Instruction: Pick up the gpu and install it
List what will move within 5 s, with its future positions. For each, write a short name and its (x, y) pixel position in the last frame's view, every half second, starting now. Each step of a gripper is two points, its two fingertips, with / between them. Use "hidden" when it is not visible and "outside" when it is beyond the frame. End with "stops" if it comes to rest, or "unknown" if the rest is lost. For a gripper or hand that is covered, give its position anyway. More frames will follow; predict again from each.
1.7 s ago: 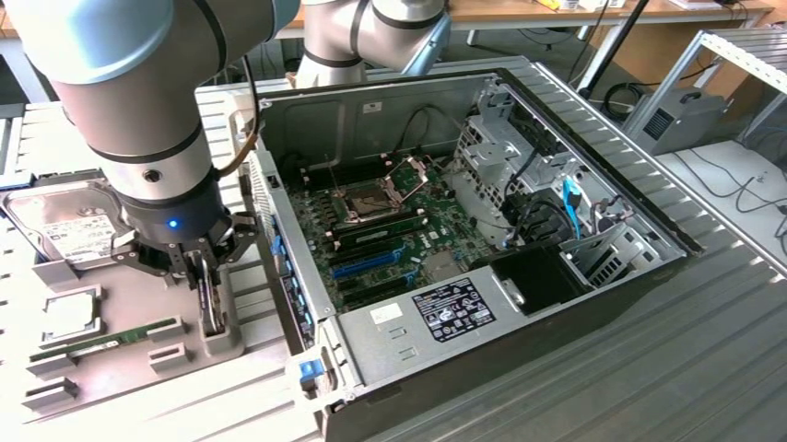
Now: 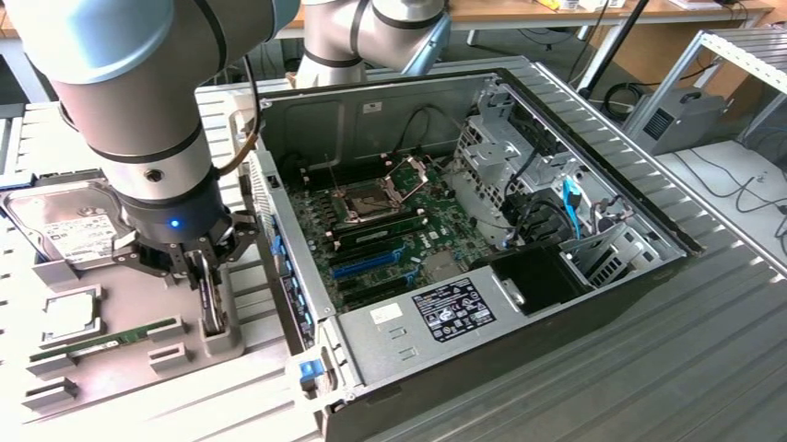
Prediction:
graphics card: (208, 280) (208, 280) (206, 276) (204, 271) (200, 262) (198, 255) (195, 248) (193, 241) (191, 235) (188, 227) (186, 221)
gripper: (218, 275)/(202, 279) (218, 274)/(202, 278) (216, 270)/(200, 274) (214, 263)/(197, 267) (210, 253)/(193, 256) (207, 242)/(189, 246) (204, 234)/(186, 238) (201, 225)/(182, 229) (199, 218)/(180, 222) (196, 211)/(177, 215) (194, 202)/(173, 206)

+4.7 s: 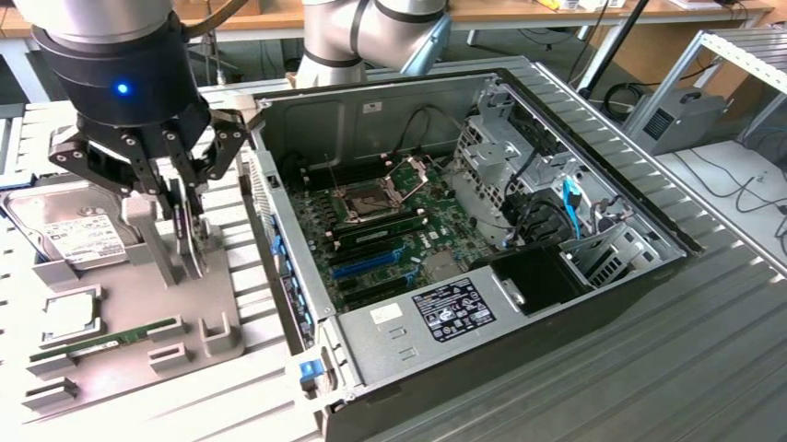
graphics card: (187, 223) (185, 217) (183, 207) (180, 196) (176, 186) (172, 176) (166, 163) (173, 157) (184, 151) (194, 146) (222, 142)
gripper: (195, 207)/(175, 211) (192, 199)/(172, 203) (189, 188)/(168, 191) (185, 176)/(163, 179) (182, 167)/(160, 170) (178, 155)/(155, 159) (175, 146)/(151, 150) (172, 137)/(148, 140) (176, 136)/(151, 139) (204, 132)/(181, 135) (231, 128)/(209, 131)

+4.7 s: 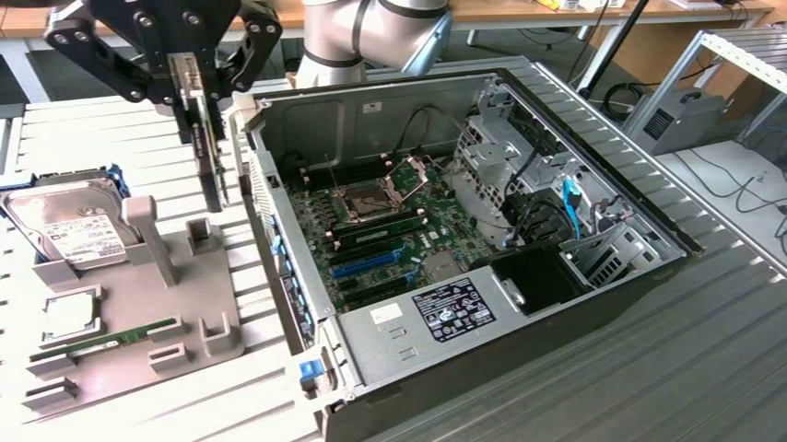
graphics card: (208, 144) (231, 141) (251, 138) (271, 134) (285, 133) (302, 133) (318, 133) (338, 130) (358, 127) (374, 125) (385, 123)
gripper: (216, 130)/(194, 133) (239, 126)/(217, 129) (257, 124)/(236, 127) (273, 121)/(252, 124) (286, 120)/(265, 122) (303, 117)/(284, 120) (321, 114)/(302, 117) (345, 111)/(326, 113) (359, 109)/(342, 111) (376, 106)/(358, 109) (389, 104)/(372, 107)

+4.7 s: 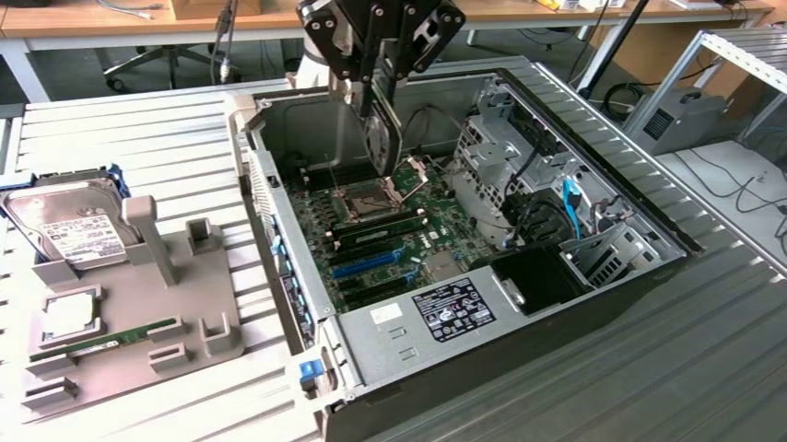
graphics card: (380, 124) (389, 122) (397, 121) (406, 119) (414, 118) (425, 116) (436, 114) (446, 112) (459, 110) (471, 107) (479, 105)
gripper: (382, 105)/(365, 108) (393, 104)/(377, 106) (403, 102)/(386, 105) (411, 101)/(395, 103) (420, 100)/(404, 102) (432, 98)/(417, 100) (443, 96)/(428, 98) (452, 95)/(438, 97) (465, 93)/(450, 95) (480, 91)/(466, 93) (490, 90)/(476, 91)

